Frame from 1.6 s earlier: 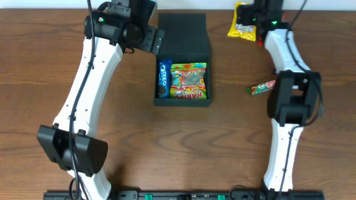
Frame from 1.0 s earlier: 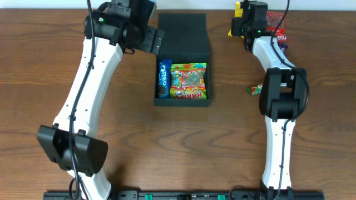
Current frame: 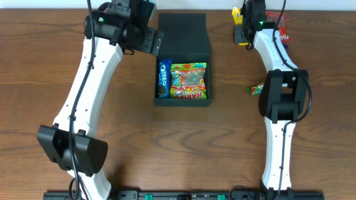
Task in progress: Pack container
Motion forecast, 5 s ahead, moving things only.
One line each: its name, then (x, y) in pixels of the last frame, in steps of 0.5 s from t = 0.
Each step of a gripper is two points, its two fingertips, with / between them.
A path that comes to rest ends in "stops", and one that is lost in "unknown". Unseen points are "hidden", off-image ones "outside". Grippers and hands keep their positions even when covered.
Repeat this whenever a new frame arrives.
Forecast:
yellow candy bag: (244, 26) (217, 48) (189, 71) (180, 80) (181, 81) (183, 84) (182, 84) (184, 84) stops
left gripper: (158, 54)/(162, 33) (145, 48)/(148, 25) (133, 42)/(134, 17) (128, 40)/(128, 14) stops
right gripper: (236, 34)/(250, 34) (216, 54)/(227, 51) (195, 73)/(203, 67) (188, 82)/(194, 74) (189, 83)/(196, 75) (190, 77)/(204, 83) (189, 88)/(197, 92) (193, 72)/(204, 79) (223, 43)/(237, 51) (247, 36)/(268, 39) (263, 37)/(280, 37)

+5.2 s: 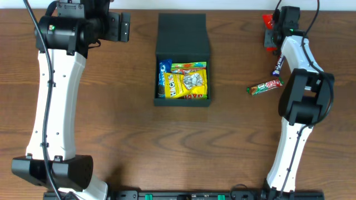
red Hacks candy bag: (276, 32) (240, 44) (204, 55) (182, 65) (182, 68) stops
purple Dairy Milk bar: (280, 61) (281, 61) (281, 61) (281, 61) (281, 61) (281, 61) (281, 61) (281, 61) (281, 61) (281, 61) (274, 56)
right gripper: (267, 39)/(279, 39) (237, 49)/(246, 47) (206, 59)/(213, 54) (187, 69)/(194, 64) (188, 54)/(195, 56) (187, 59)/(194, 63) (195, 64)/(201, 67) (241, 43)/(251, 46) (278, 43)/(295, 52) (269, 60)/(289, 67) (266, 57)/(278, 61)

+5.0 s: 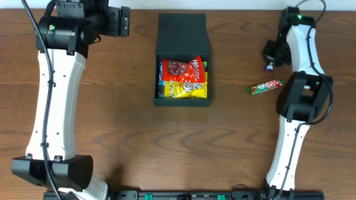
purple Dairy Milk bar: (274, 56) (195, 34) (167, 67) (161, 75) stops
left gripper: (128, 36)/(129, 9) (126, 32)/(127, 5) (126, 32)/(127, 5) (126, 32)/(127, 5) (126, 32)/(127, 5) (126, 32)/(127, 5) (127, 35)/(129, 8) (134, 50)/(137, 28) (150, 62)/(152, 57) (157, 70)/(159, 66) (159, 72)/(161, 69)
right gripper: (266, 57)/(278, 61) (192, 42)/(202, 41) (163, 73)/(174, 70) (156, 81)/(170, 79) (155, 83)/(169, 81) (159, 82)/(168, 83) (167, 77)/(172, 79) (201, 57)/(210, 59) (261, 55)/(278, 56) (267, 67)/(283, 68) (270, 74)/(282, 81)

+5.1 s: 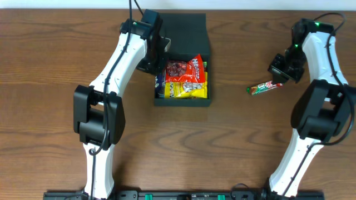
green and red KitKat bar: (265, 87) (265, 87) (265, 87) (265, 87) (266, 86) (211, 67) (178, 70) (169, 78) stops
left gripper: (160, 73)/(162, 69) (160, 77)/(162, 74) (159, 74)/(162, 72) (157, 53)/(159, 47) (144, 39)/(145, 29) (127, 33)/(128, 23) (121, 30)/(122, 20) (122, 30)/(122, 20) (123, 27)/(124, 17) (130, 20)/(131, 14) (146, 34)/(147, 32)
right gripper: (271, 75)/(283, 84) (274, 77)/(282, 84) (263, 76)/(276, 89) (264, 80)/(273, 89) (267, 79)/(273, 85) (208, 63)/(216, 64) (173, 68)/(182, 67) (172, 64)/(182, 64) (212, 41)/(222, 43) (224, 36)/(230, 40) (218, 42)/(220, 45)

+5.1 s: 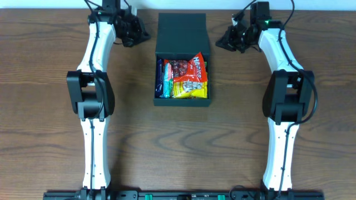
dark green box with hinged lid: (182, 60) (182, 60) (182, 58) (181, 53) (181, 79) (181, 86) (181, 85) (181, 85) (181, 84) (181, 81) (181, 80)
left gripper: (150, 38)/(150, 36) (153, 43)/(153, 41) (154, 42)/(155, 39) (153, 36)/(153, 33) (154, 34)/(155, 32) (162, 57)/(163, 54) (171, 84)/(173, 83) (176, 101)/(179, 100) (176, 102)/(179, 101) (176, 103)/(178, 102) (150, 129)/(160, 124)
right gripper: (216, 43)/(218, 46) (211, 48)/(213, 51) (209, 40)/(210, 44) (210, 36)/(210, 39) (213, 36)/(214, 39) (213, 64)/(214, 67) (212, 100)/(213, 103) (201, 122)/(203, 125) (194, 113)/(196, 117) (190, 108)/(193, 111) (207, 123)/(216, 142)

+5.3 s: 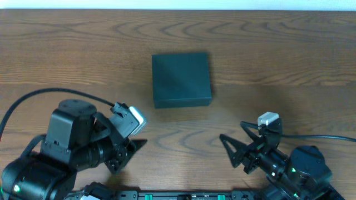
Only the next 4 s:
left gripper: (131, 149)/(147, 141) (129, 158)/(149, 151) (125, 151)/(139, 140) (121, 144)/(130, 130) (117, 139)/(122, 122) stops
right gripper: (220, 136)/(234, 166) (219, 148)/(233, 177) (219, 150)/(233, 178) (220, 151)/(233, 179) (220, 152)/(234, 179) (222, 149)/(234, 176) (224, 146)/(235, 173) (223, 146)/(231, 171) (222, 146)/(229, 171)

